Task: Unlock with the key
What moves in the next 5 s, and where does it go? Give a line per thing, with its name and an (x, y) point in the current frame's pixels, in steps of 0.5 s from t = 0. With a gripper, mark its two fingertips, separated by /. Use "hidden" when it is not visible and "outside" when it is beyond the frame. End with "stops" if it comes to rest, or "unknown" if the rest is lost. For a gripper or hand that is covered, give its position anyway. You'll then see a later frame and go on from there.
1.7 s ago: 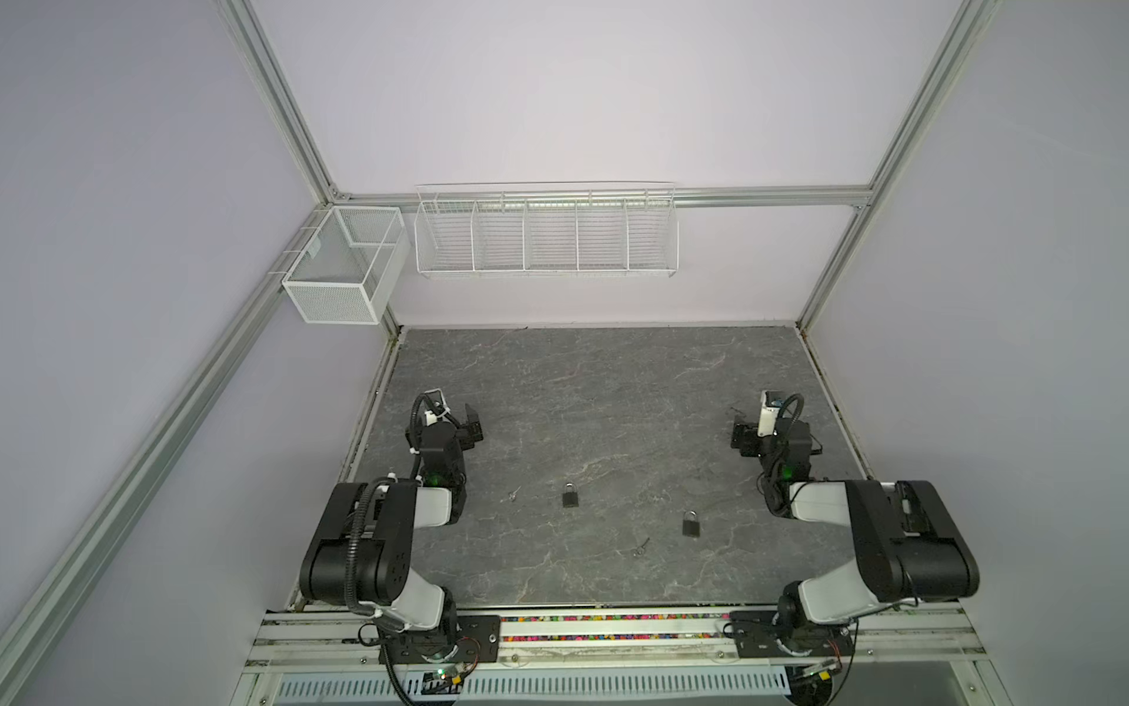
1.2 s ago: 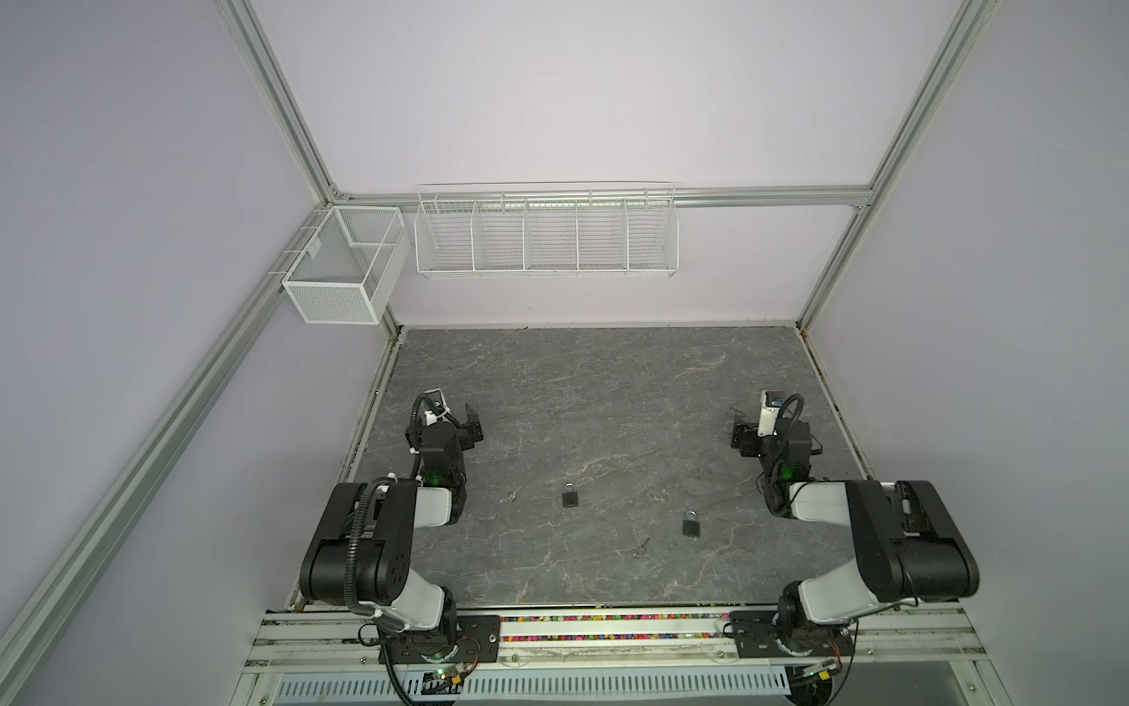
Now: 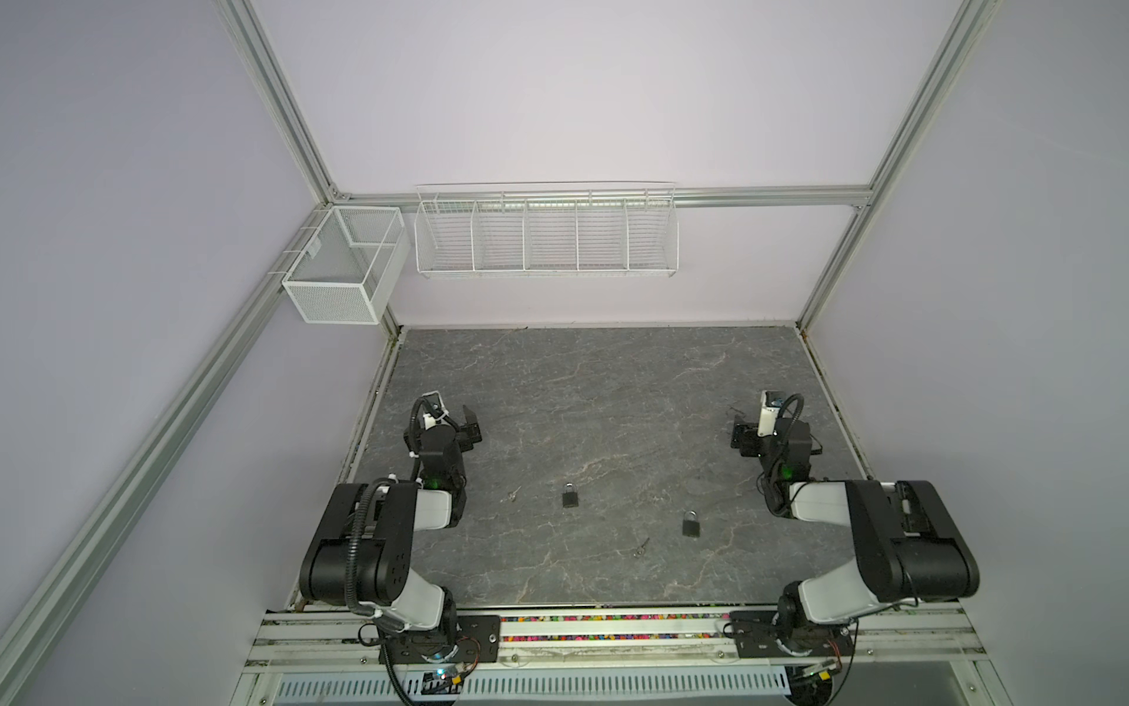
robot's left gripper: (420, 420)/(465, 409) (400, 411)/(448, 394) (400, 424)/(439, 395) (450, 428)/(481, 410) (496, 474)/(524, 465) (504, 493)/(526, 489) (504, 499)/(518, 496) (508, 496)/(514, 494) (508, 492)/(510, 492) (508, 475)/(510, 474) (527, 428)/(528, 428)
robot's right gripper: (736, 418)/(774, 419) (756, 394)/(797, 402) (758, 417)/(793, 439) (674, 441)/(711, 447) (631, 471)/(668, 469) (619, 469)/(657, 467) (619, 469)/(657, 467) (619, 469)/(657, 467) (619, 469)/(657, 467) (618, 468)/(656, 466) (592, 457)/(620, 442)

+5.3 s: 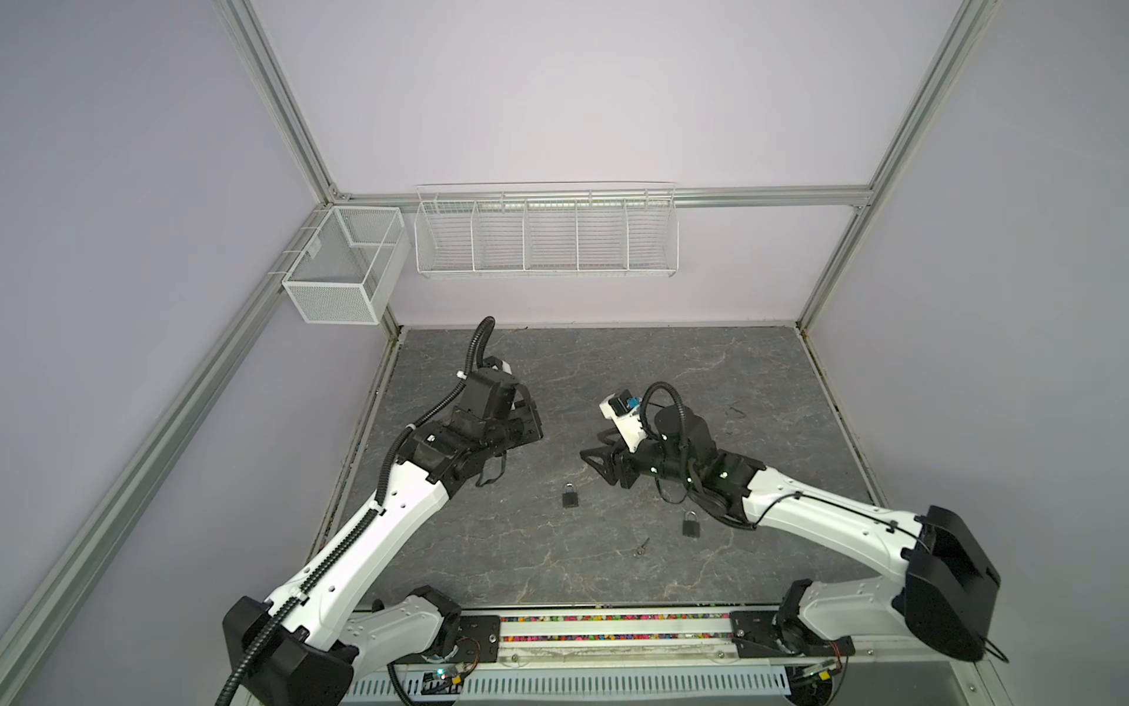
small silver key with ring: hidden hidden (558, 424) (561, 422) (561, 420) (563, 418) (574, 398) (544, 414) (518, 436) stops
robot's left gripper: (533, 417)/(535, 416) (550, 412)/(552, 411) (555, 412)/(557, 412) (558, 413)/(560, 412) (559, 411)/(561, 410) (557, 409)/(566, 407) (513, 386)/(538, 374) (508, 381)/(521, 364) (522, 393)/(532, 381) (520, 406)/(533, 398) (527, 406)/(534, 404)
robot's right gripper: (580, 454)/(597, 437) (560, 437)/(566, 423) (556, 430)/(561, 417) (560, 429)/(564, 418) (561, 424)/(562, 421) (563, 420)/(564, 419) (575, 398)/(576, 397) (547, 410)/(548, 408) (520, 428)/(521, 426) stops

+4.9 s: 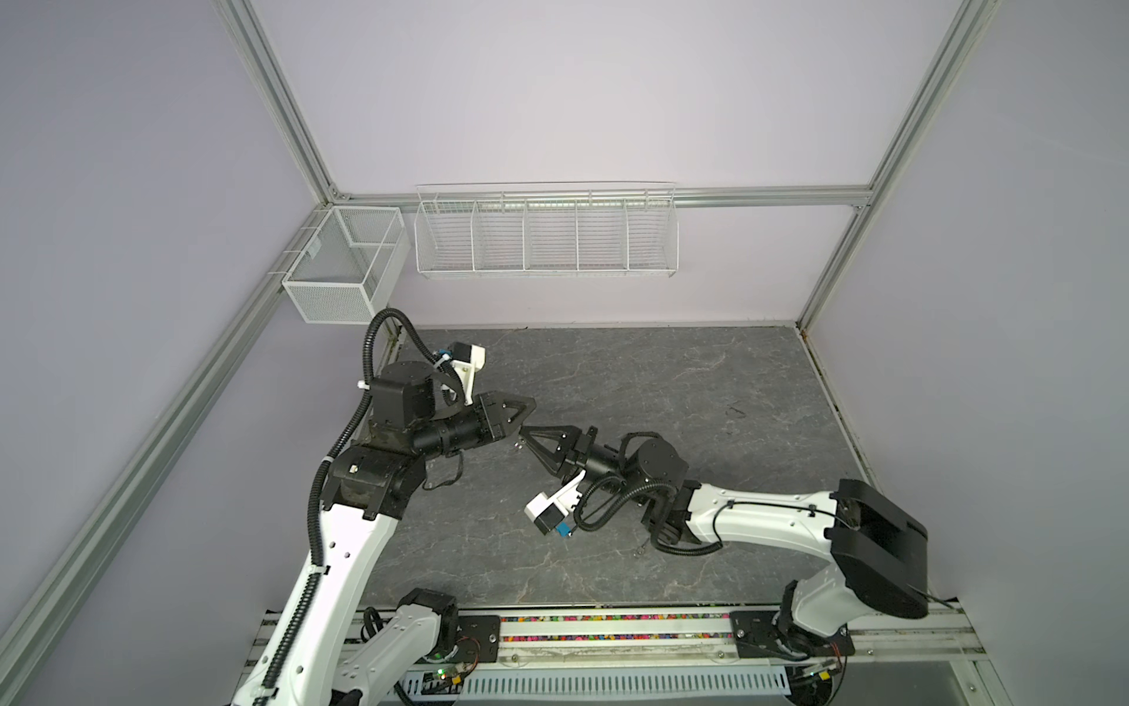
small silver key with ring: (520, 439) (524, 434) (527, 427) (527, 379) (547, 362) (567, 365) stops
robot's left gripper: (526, 407)/(534, 403) (531, 404)/(533, 404) (531, 398)/(532, 397) (522, 352)/(523, 352) (539, 336)/(540, 335) (562, 340)/(563, 339) stops
robot's right gripper: (521, 431)/(521, 430) (525, 426)/(526, 425) (525, 428)/(529, 418) (548, 416)/(566, 371) (612, 378)/(642, 360) (584, 380)/(596, 386) (568, 369)/(574, 375) (566, 367)/(570, 371) stops

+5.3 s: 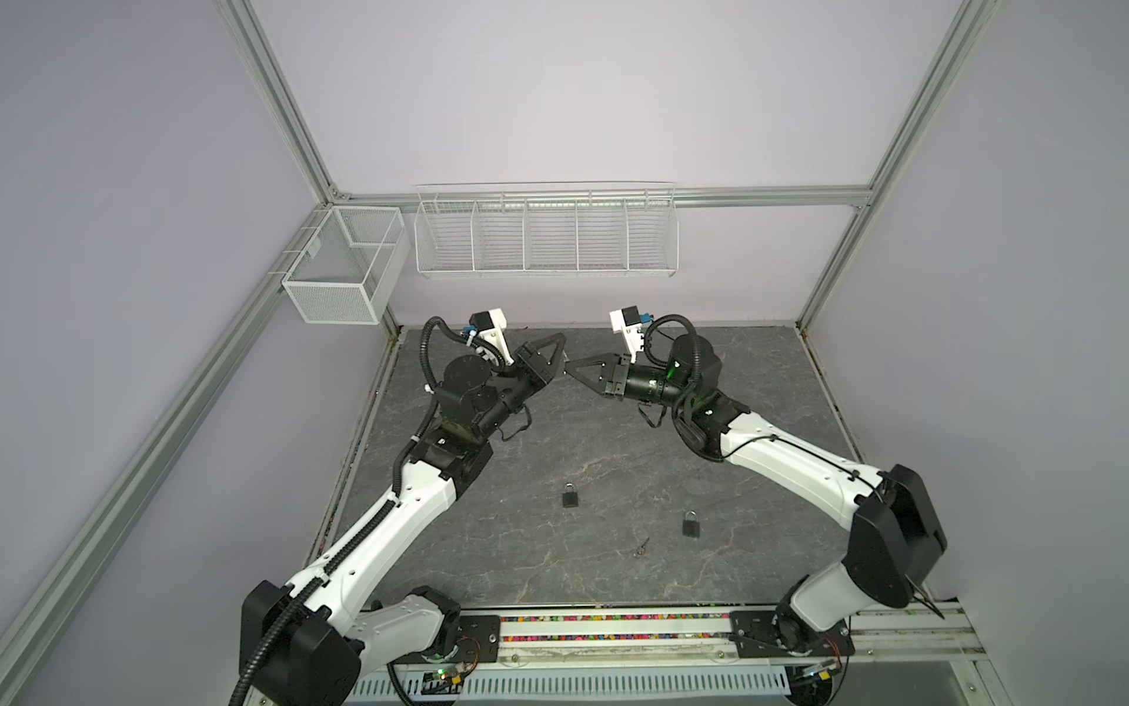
small silver key with ring: (566, 362) (596, 397) (632, 473) (639, 471) (640, 471) (640, 471) (640, 471) (640, 471) (639, 473) (628, 478) (605, 473)
robot's left gripper: (562, 338)/(563, 338) (538, 375)/(558, 364) (554, 478)/(583, 475) (566, 501)/(595, 501) (560, 505)/(585, 504) (561, 503)/(583, 501) (563, 503)/(581, 502) (566, 502)/(580, 502) (567, 499)/(580, 498) (585, 452)/(598, 447) (590, 441)/(603, 436)
robot's right gripper: (565, 367)/(565, 367) (598, 400)/(599, 401) (632, 479)/(633, 480) (640, 479)/(642, 479) (641, 478)/(642, 478) (641, 479)/(642, 480) (641, 478)/(642, 478) (642, 478)/(643, 478) (642, 477)/(643, 477) (632, 487)/(633, 488) (602, 478)/(604, 478)

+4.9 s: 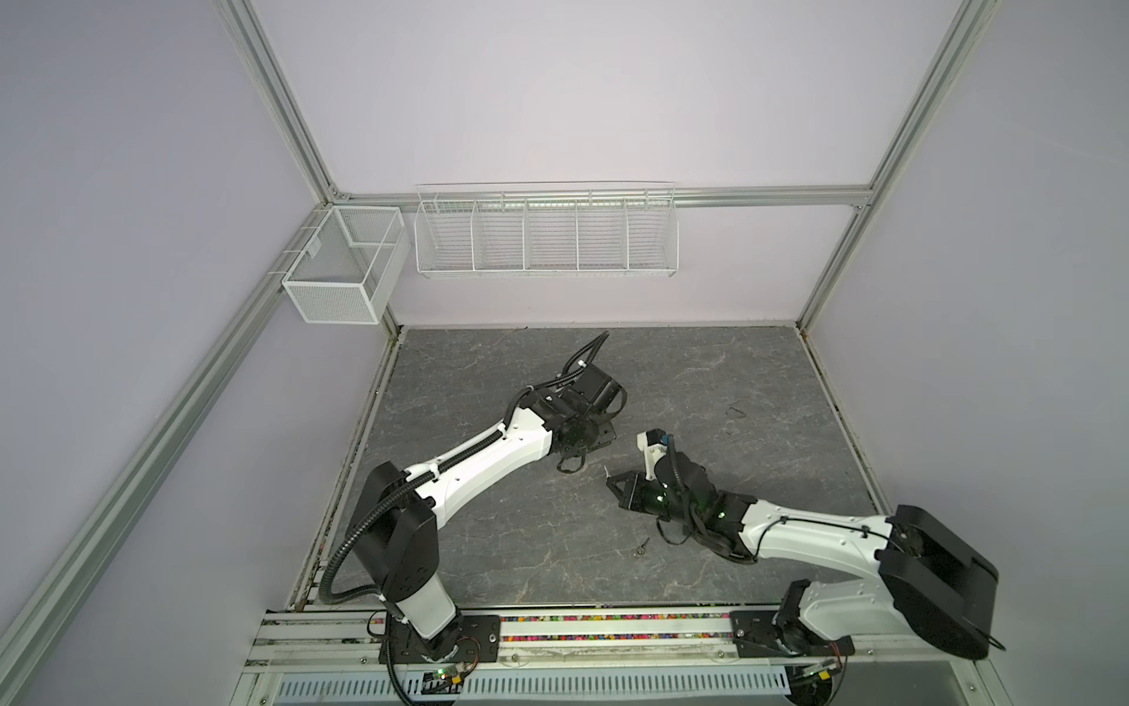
small silver key with ring: (607, 477) (599, 461) (599, 453) (599, 451) (598, 450) (600, 447) (604, 445) (605, 445) (602, 437) stops
robot's right gripper: (607, 481)/(608, 482) (599, 466)/(600, 466) (598, 459)/(599, 459) (600, 456)/(601, 456) (599, 454)/(600, 454) (604, 451)/(605, 452) (605, 447)/(607, 448) (604, 446)/(606, 447) (605, 437)/(611, 438) (598, 440)/(601, 440) (600, 439)/(601, 439)

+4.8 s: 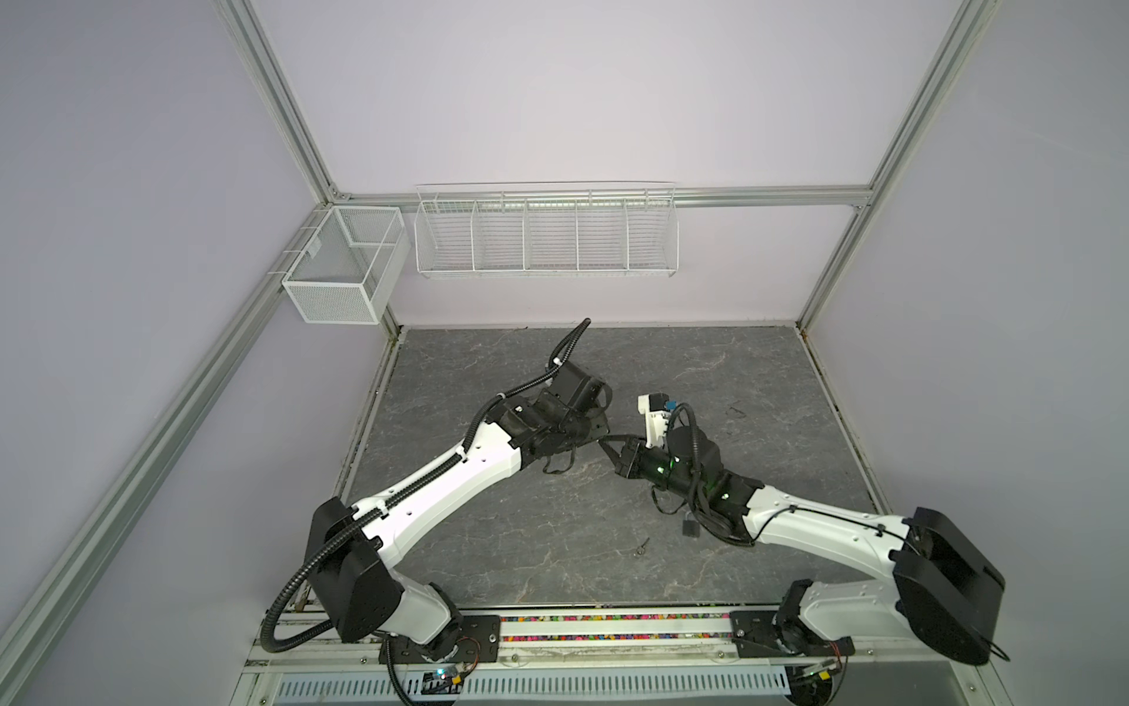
small silver key with ring: (598, 436) (602, 434) (606, 433) (604, 432) (601, 428) (602, 415) (605, 408) (600, 406) hidden hidden hidden
small black padlock: hidden hidden hidden hidden hidden (597, 399) (600, 389) (598, 382) (571, 391) (576, 420) (593, 434)
robot's left gripper: (589, 426)/(602, 421) (591, 426)/(604, 421) (594, 426)/(607, 420) (594, 425)/(607, 420) (590, 422)/(602, 415) (596, 409)/(607, 403) (599, 400)/(609, 393) (596, 389)/(608, 384) (562, 387)/(577, 385) (568, 431)/(580, 437) (587, 432)/(599, 440)
robot's right gripper: (599, 439)/(601, 439) (601, 437)/(603, 437) (603, 432)/(608, 433) (600, 432)/(603, 433) (597, 427)/(597, 428) (602, 414)/(602, 415) (604, 406)/(605, 407) (596, 416)/(602, 418) (615, 429)/(641, 427) (642, 423)/(683, 411) (603, 422)/(638, 403)

